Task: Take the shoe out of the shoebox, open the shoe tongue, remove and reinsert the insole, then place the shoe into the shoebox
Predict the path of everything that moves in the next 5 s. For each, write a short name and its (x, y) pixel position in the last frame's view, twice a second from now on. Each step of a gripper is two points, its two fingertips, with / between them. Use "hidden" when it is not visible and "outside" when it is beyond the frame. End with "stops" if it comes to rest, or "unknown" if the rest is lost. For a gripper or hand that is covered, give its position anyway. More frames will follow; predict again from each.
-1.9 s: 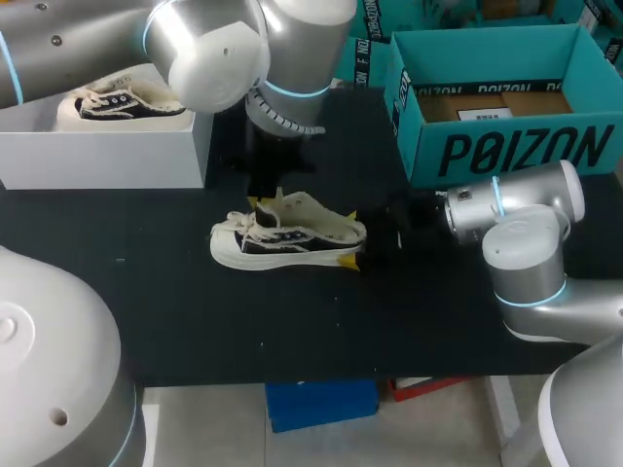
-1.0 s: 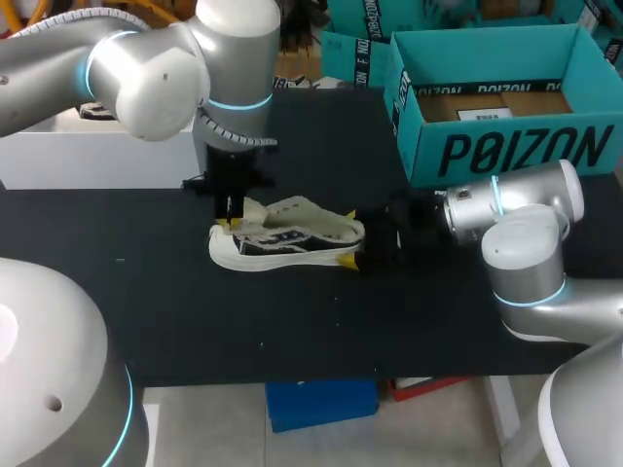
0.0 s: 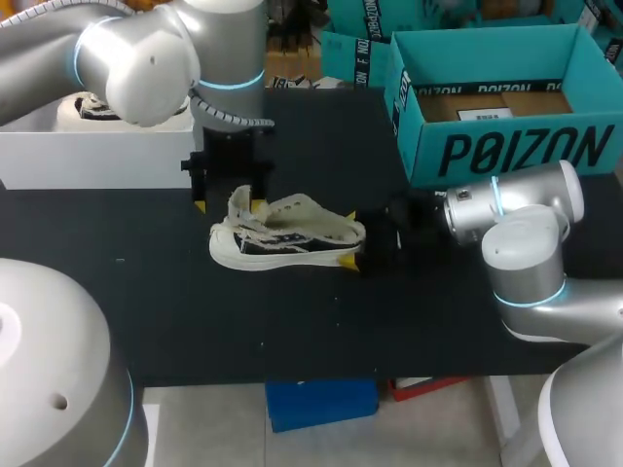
robot's left gripper: (214, 207)/(251, 204) (238, 182)/(287, 185) (280, 151)/(319, 165) (302, 145)/(320, 166) (306, 143)/(319, 166) (307, 164)/(309, 171) (296, 184)/(296, 184) (293, 195)/(293, 195) (293, 195)/(293, 195) (291, 196)/(291, 196) (289, 198)/(289, 198)

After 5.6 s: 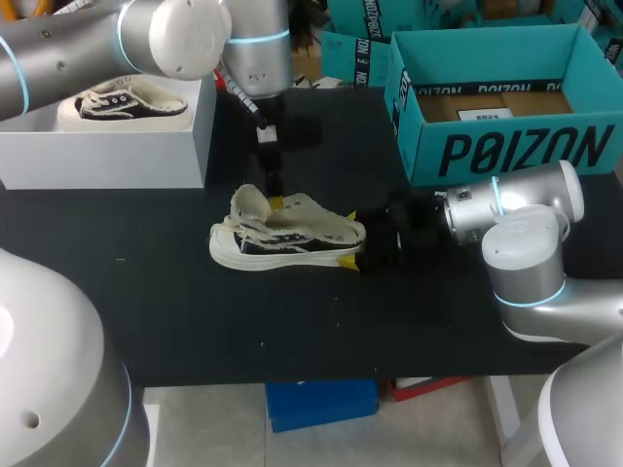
robot's left gripper: (282, 206)/(282, 206) (293, 218)/(293, 218) (300, 235)/(300, 235) (300, 248)/(300, 248) (298, 254)/(298, 254) (298, 256)/(298, 256) (296, 252)/(297, 257) (292, 248)/(294, 255) (289, 249)/(289, 258) (288, 241)/(288, 252) (287, 234)/(287, 247)

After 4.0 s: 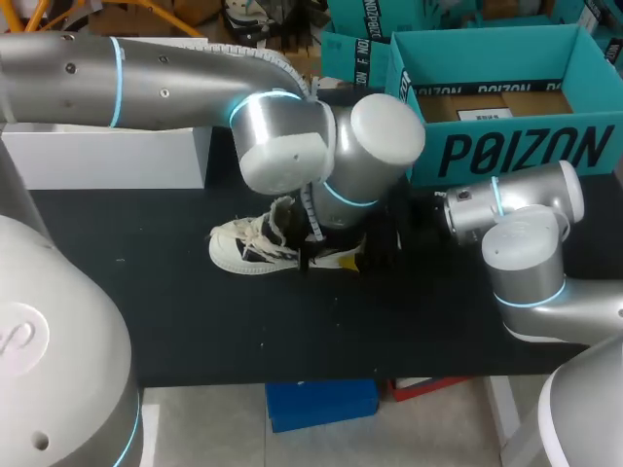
robot's left gripper: (289, 249)/(289, 258) (288, 241)/(288, 252) (287, 234)/(287, 247) (283, 230)/(283, 243) (288, 239)/(288, 239) (284, 240)/(284, 240) (281, 239)/(281, 240) (284, 242)/(284, 242) (289, 239)/(289, 239) (293, 234)/(293, 234) (299, 236)/(299, 236)

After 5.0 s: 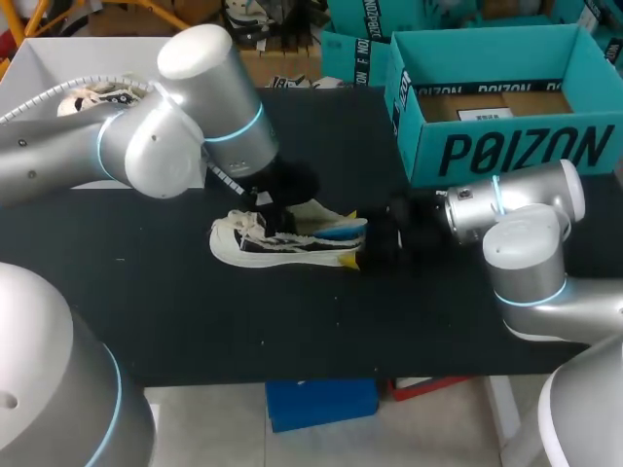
blue insole: (299, 238) (302, 237) (305, 236) (305, 237) (306, 237) (307, 237) (314, 233) (328, 222) (343, 210) (358, 198) (356, 188)
robot's left gripper: (299, 236)/(299, 236) (310, 229)/(309, 241) (341, 207)/(332, 244) (356, 219)/(348, 258) (356, 225)/(354, 246) (355, 231)/(355, 233) (357, 226)/(356, 227) (365, 198)/(364, 200) (381, 181)/(381, 183) (376, 167)/(375, 169) (370, 135)/(370, 137)

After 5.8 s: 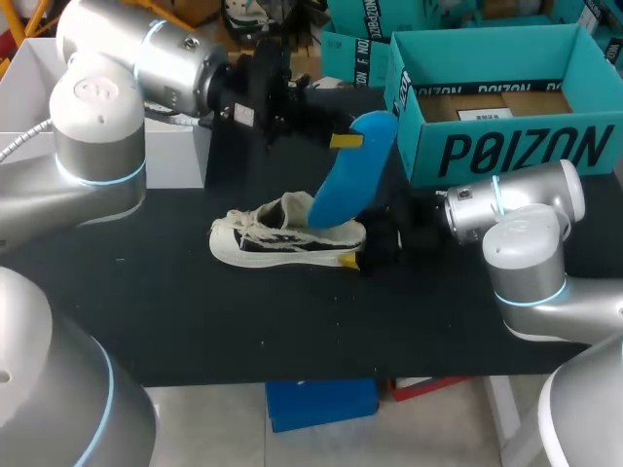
blue insole: (353, 172) (358, 168) (357, 174) (353, 181) stops
robot's left gripper: (367, 135)/(366, 137) (356, 114)/(355, 115) (348, 110)/(347, 112) (338, 122)/(337, 123) stops
robot's right gripper: (340, 260)/(341, 230) (340, 260)/(341, 230) (340, 260)/(341, 230) (340, 260)/(341, 230) (340, 260)/(341, 230) (340, 260)/(341, 230) (340, 260)/(341, 230) (340, 260)/(341, 230) (344, 257)/(343, 221) (357, 245)/(353, 211) (355, 232)/(350, 198)

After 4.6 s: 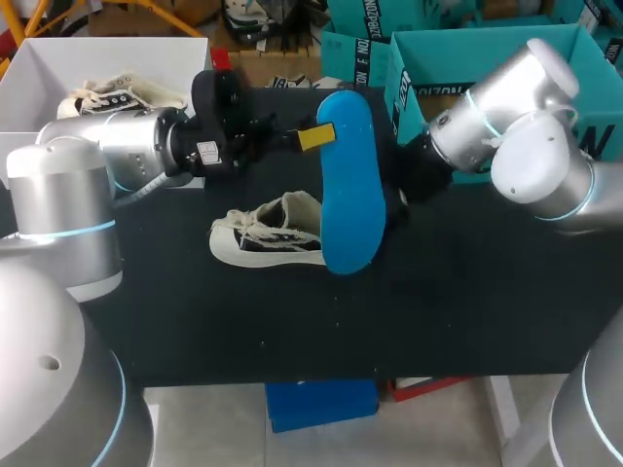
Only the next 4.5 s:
robot's right gripper: (358, 241)/(353, 208) (352, 231)/(348, 198) (344, 229)/(337, 196) (342, 230)/(338, 196) (334, 226)/(331, 192) (336, 224)/(333, 189) (342, 226)/(341, 190) (346, 234)/(344, 197) (349, 243)/(349, 206) (355, 255)/(357, 220)

